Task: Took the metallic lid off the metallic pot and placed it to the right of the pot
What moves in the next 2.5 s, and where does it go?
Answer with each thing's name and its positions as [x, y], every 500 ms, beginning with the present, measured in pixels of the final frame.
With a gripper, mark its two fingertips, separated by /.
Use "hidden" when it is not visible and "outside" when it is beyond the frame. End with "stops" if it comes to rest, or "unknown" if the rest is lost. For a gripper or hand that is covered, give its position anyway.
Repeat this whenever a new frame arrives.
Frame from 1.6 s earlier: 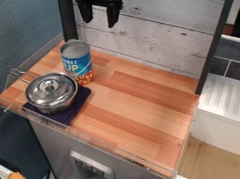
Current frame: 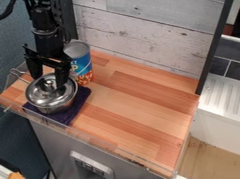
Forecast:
metallic pot lid: [50, 90] [50, 91] [53, 93] [85, 97] [107, 104] [129, 111]
black robot gripper: [36, 79]/[60, 87] [41, 86]/[54, 90] [47, 89]/[56, 91] [81, 93]/[89, 95] [103, 101]/[111, 103] [124, 108]/[132, 111]

